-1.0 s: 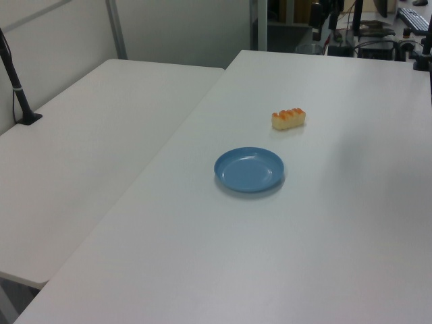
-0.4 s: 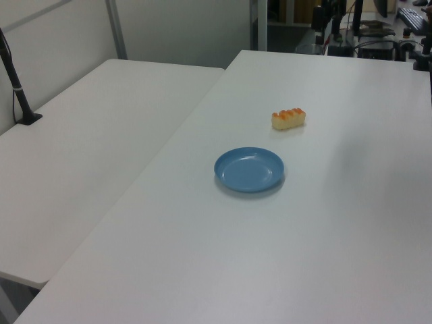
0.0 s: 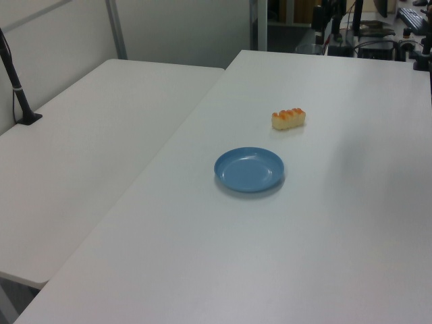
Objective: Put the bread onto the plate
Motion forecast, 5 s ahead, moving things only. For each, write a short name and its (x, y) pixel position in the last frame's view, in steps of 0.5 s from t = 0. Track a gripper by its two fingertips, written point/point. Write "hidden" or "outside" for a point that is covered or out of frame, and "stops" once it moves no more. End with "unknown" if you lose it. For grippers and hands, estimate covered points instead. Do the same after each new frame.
golden bread loaf: (288, 119) (288, 119) (288, 119) (288, 119) (288, 119) (288, 119) (288, 118) (285, 110) (269, 128) (258, 158) (252, 169)
gripper: (334, 34)/(319, 43) (334, 34)/(319, 44) (333, 34)/(319, 44) (323, 48)/(310, 59) (286, 81)/(279, 96) (289, 90)/(293, 106) (284, 115)/(288, 131) (282, 107)/(282, 116) (266, 127)/(264, 136) (257, 154)/(252, 165) (257, 143)/(247, 160)

